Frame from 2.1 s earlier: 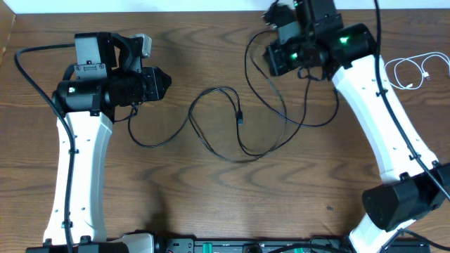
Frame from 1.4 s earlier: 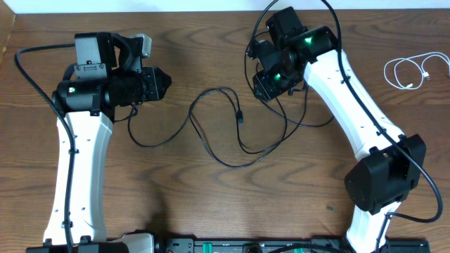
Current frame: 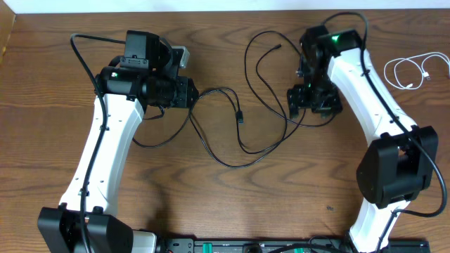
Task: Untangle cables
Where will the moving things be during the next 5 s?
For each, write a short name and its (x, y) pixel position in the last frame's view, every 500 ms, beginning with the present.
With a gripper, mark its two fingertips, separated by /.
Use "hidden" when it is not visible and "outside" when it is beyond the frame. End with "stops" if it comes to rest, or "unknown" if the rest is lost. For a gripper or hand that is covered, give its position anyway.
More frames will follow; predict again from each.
long black cable: (247, 105) (247, 104) (246, 103) (295, 82) (342, 78) (349, 81) (349, 81) (349, 81) (334, 77) (300, 79) (245, 110)
short black cable: (243, 116) (243, 116) (243, 116) (275, 114) (304, 114) (310, 115) (310, 115) (310, 115) (265, 99) (196, 81) (156, 99)
robot's left gripper: (184, 93)/(197, 94) (184, 93)/(197, 94) (184, 93)/(197, 94) (184, 93)/(197, 94) (206, 92)/(222, 95) (265, 105)/(281, 114) (275, 114)/(291, 124) (283, 121)/(292, 127) (250, 109)/(251, 109) (142, 54)/(144, 54) (81, 63)/(82, 62)
robot's right gripper: (292, 118)/(319, 117) (284, 120)/(302, 121) (298, 93)/(298, 93) (402, 3)/(402, 3) (423, 1)/(423, 1) (418, 8)/(418, 8) (417, 9)/(417, 9) (417, 10)/(417, 10) (418, 11)/(418, 11) (431, 17)/(431, 17) outside

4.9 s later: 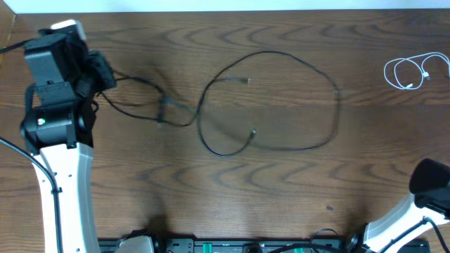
long black cable: (250, 110) (226, 114) (218, 110) (215, 105) (212, 102) (215, 98) (240, 81) (291, 70) (328, 85) (340, 98) (342, 98)
short black cable: (158, 96) (146, 107) (141, 95) (137, 76) (135, 65) (134, 64) (133, 61) (131, 62) (124, 76) (135, 108) (145, 130)
robot's left gripper: (91, 60)/(93, 60) (93, 60)/(94, 60) (129, 30)/(130, 30) outside outside outside outside (82, 3)/(83, 2) (56, 24)/(57, 23) (66, 44)/(68, 43) (89, 77)/(91, 76)
robot's right gripper: outside (447, 54)/outside (325, 41)/(348, 38) (237, 74)/(255, 61) (192, 108)/(206, 93) (192, 117)/(194, 115) (270, 69)/(270, 69) (394, 55)/(394, 55) outside outside (423, 40)/(438, 49)

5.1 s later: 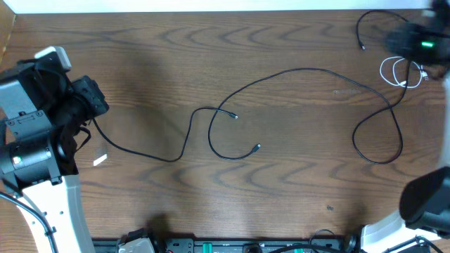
long black cable: (342, 98) (342, 98) (342, 98) (344, 102) (350, 109) (363, 114) (367, 117) (368, 119) (368, 119) (368, 119) (380, 116)
short black cable: (146, 135) (147, 138) (147, 141) (156, 143) (164, 143) (157, 134) (151, 130) (149, 130) (155, 134) (160, 138) (160, 138)
robot's left gripper: (93, 84)/(95, 83) (75, 105)/(77, 104) (74, 106)/(76, 106) (74, 106)/(76, 106) (74, 100)/(76, 100) (75, 92)/(76, 91) (87, 51)/(89, 51) (108, 76)/(110, 76) (118, 85)/(120, 85) stops
robot's right gripper: (384, 36)/(400, 43) (253, 64)/(268, 62) (228, 90)/(242, 85) (249, 102)/(264, 97) (300, 105)/(319, 105) (361, 102)/(378, 110) (324, 67)/(346, 68) (270, 110)/(291, 106) (266, 139)/(283, 139) (267, 139)/(283, 140) (299, 132)/(299, 132)

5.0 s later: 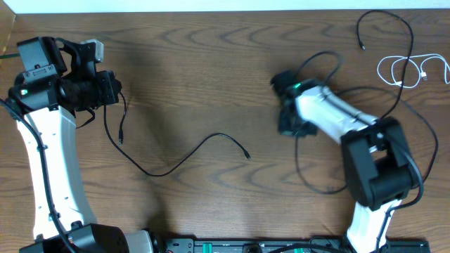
long black cable: (380, 116) (382, 113) (384, 111) (384, 111) (384, 111) (384, 111) (384, 111) (400, 106) (425, 105) (420, 118) (420, 118)
short black cable: (160, 138) (165, 137) (169, 136) (175, 135) (186, 135) (187, 135) (187, 135) (187, 135) (188, 135) (210, 131) (252, 125)
coiled white cable: (411, 69) (412, 69) (413, 69) (413, 69) (413, 69) (413, 69) (413, 69) (418, 68) (441, 67) (430, 71) (430, 71)
robot's left gripper: (119, 86)/(120, 85) (120, 86)/(121, 86) (134, 81)/(135, 81) (144, 82)/(145, 82) (159, 83)/(160, 83) (159, 83)/(161, 83) (159, 83)/(160, 83) (159, 85)/(161, 85) (164, 83)/(165, 83) (200, 80)/(201, 80) (250, 82)/(251, 82)
robot's right gripper: (299, 132)/(299, 132) outside (356, 77)/(372, 82) (315, 96)/(332, 99) (304, 108)/(318, 110) (309, 115)/(318, 117) (310, 118)/(310, 118) (351, 91)/(351, 91) outside outside (390, 47)/(421, 63)

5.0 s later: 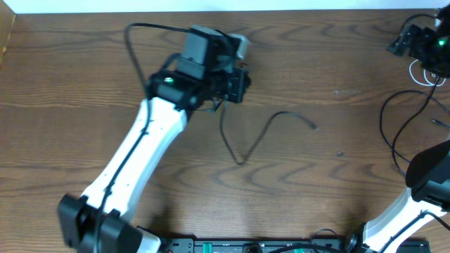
short black cable: (252, 125) (270, 148) (267, 147) (267, 147) (267, 146) (267, 145) (267, 145) (269, 145) (266, 144) (252, 141) (235, 136)
robot's left gripper: (250, 82)/(251, 82) (239, 88)/(265, 94) (163, 85)/(195, 81) (131, 87)/(166, 78) (131, 89)/(166, 79) (132, 89)/(166, 79) (132, 89)/(166, 79) (132, 89)/(166, 79) (132, 89)/(166, 79) (132, 88)/(166, 79) (149, 96)/(177, 89)
robot's right gripper: (390, 47)/(421, 63) (384, 47)/(415, 62) (315, 62)/(346, 67) (242, 94)/(275, 92) (271, 129)/(287, 127) (251, 113)/(276, 112) (250, 125)/(255, 125) (300, 134)/(306, 134) (296, 140)/(307, 141) (278, 129)/(278, 129) (250, 116)/(250, 116)

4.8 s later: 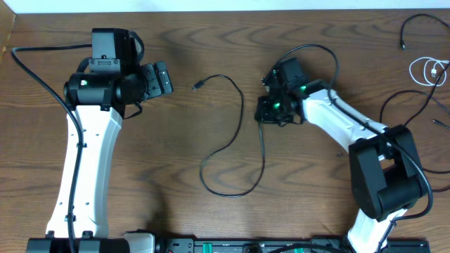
short black cable: (238, 137) (231, 135) (225, 133) (223, 133) (221, 132) (220, 133) (219, 133) (249, 129) (327, 118) (382, 118) (395, 130)
robot's left gripper: (134, 88)/(168, 79) (170, 116)/(186, 113) (190, 125)/(191, 125) (209, 136)/(210, 136) (215, 137)/(216, 137) (215, 137)/(216, 136) (215, 137)/(216, 136) (217, 136)/(218, 136) stops
robot's right gripper: (255, 117)/(255, 117) (249, 112)/(249, 112) (243, 112)/(243, 112) (238, 109)/(238, 109) (226, 105)/(234, 109) (228, 116)/(237, 120) (218, 114)/(227, 118) (220, 113)/(220, 113) (284, 73)/(284, 73) outside outside

